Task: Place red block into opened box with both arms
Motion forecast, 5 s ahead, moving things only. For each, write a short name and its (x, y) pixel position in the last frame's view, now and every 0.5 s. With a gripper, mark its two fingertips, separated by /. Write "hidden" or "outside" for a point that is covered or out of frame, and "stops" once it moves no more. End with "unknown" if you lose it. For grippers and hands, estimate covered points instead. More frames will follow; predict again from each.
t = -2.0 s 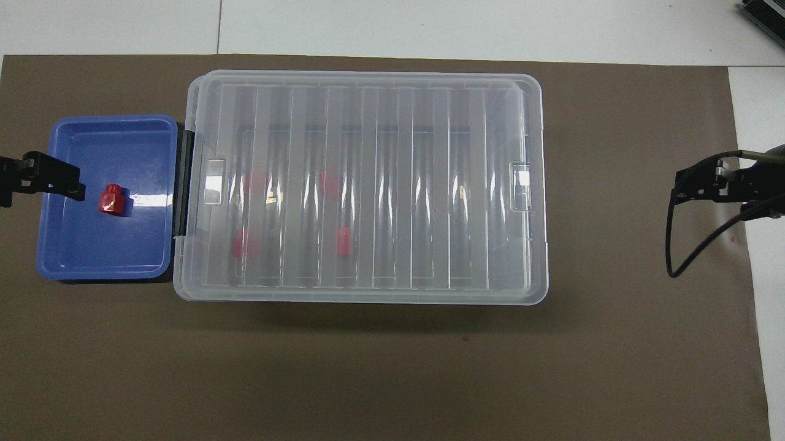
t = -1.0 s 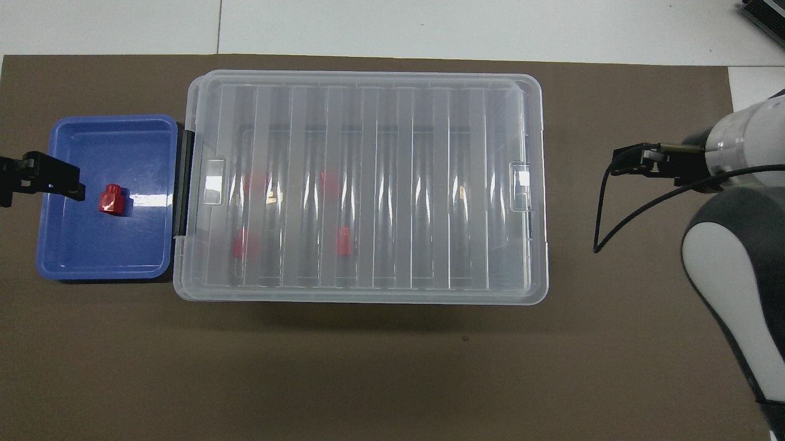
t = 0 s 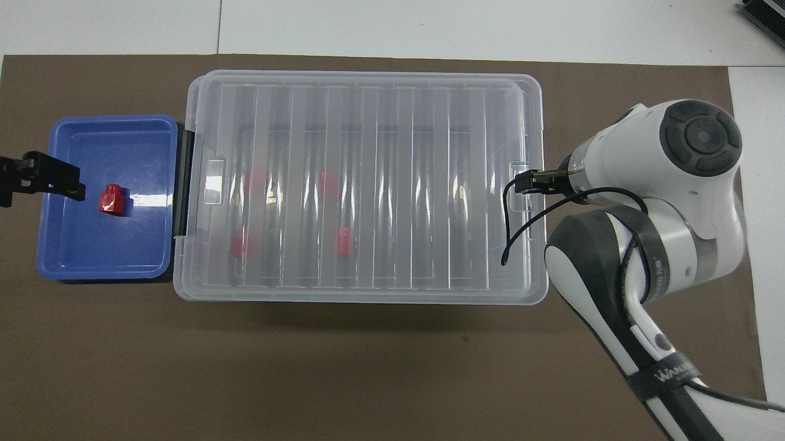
clear plastic box lid: (363, 186) (363, 186) (401, 186) (440, 186) (468, 187) (492, 187) stops
robot's left gripper: (75, 191)/(6, 198) (75, 191)/(6, 198) (75, 191)/(6, 198) (75, 191)/(6, 198) (75, 191)/(6, 198) (75, 192)/(5, 199) (66, 180)/outside (55, 177)/outside (100, 210)/(49, 213) (128, 213)/(83, 215) (133, 203)/(90, 205)
robot's right gripper: (578, 188)/(527, 188) (582, 197)/(530, 197) (616, 205)/(563, 205) (659, 204)/(607, 207) (683, 202)/(631, 209) (710, 201)/(659, 210) (715, 197)/(664, 207) (712, 193)/(654, 190) (713, 189)/(650, 178) (739, 189)/(671, 176) (746, 194)/(679, 179)

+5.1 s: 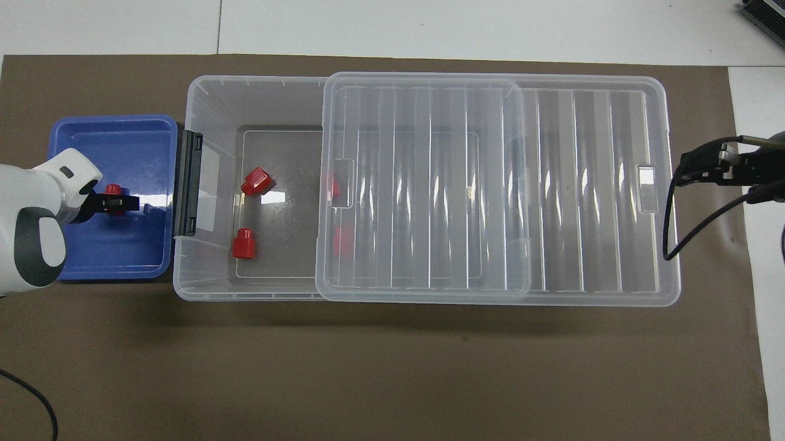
small red block: (113, 200) (110, 196) (85, 177) (182, 178) (270, 205) (272, 217) hidden hidden (290, 213) stops
robot's left gripper: (132, 202)/(93, 204) (117, 202)/(101, 202) (93, 177)/(76, 181) (194, 170)/(177, 182) (281, 196)/(266, 206) (286, 213)/(271, 221) (299, 214)/(284, 220) (306, 210)/(272, 225) (260, 181)/(212, 201) (108, 181)/(41, 186) (13, 200)/outside
robot's right gripper: (749, 194)/(682, 179) (748, 195)/(682, 180) (748, 195)/(682, 180) (748, 195)/(682, 180) (748, 195)/(682, 180) (748, 195)/(682, 180) (756, 193)/(690, 177) (769, 176)/(709, 160) (733, 170)/(717, 166) (697, 179)/(696, 179) (672, 191)/(671, 191)

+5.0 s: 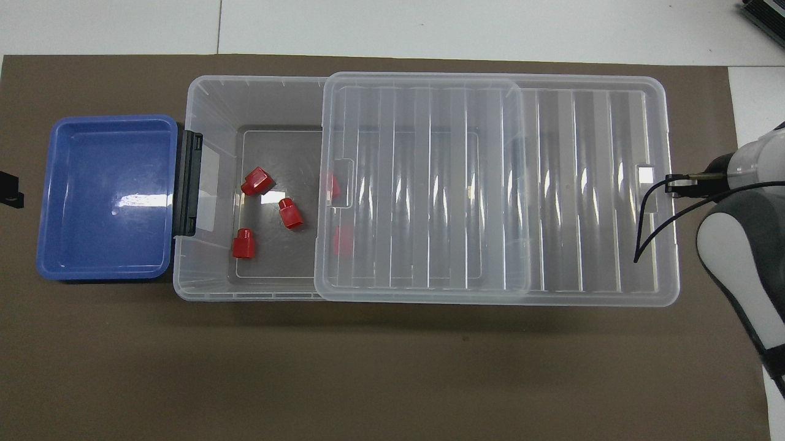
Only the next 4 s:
clear plastic box lid: (495, 187) (453, 187) (430, 186) (401, 186) (369, 186) (354, 186) stops
robot's left gripper: (13, 200)/outside (23, 198)/outside (20, 208)/outside (54, 185)/outside (67, 178)/outside (70, 179)/outside (71, 179)/outside (69, 179)/outside (61, 183)/outside
robot's right gripper: (674, 191)/(673, 191) (633, 191)/(633, 191) (611, 194)/(610, 194) (581, 198)/(581, 198) (551, 201)/(551, 201) (536, 205)/(535, 205) (554, 202)/(551, 202) (653, 207)/(609, 204) (733, 197)/(671, 189)

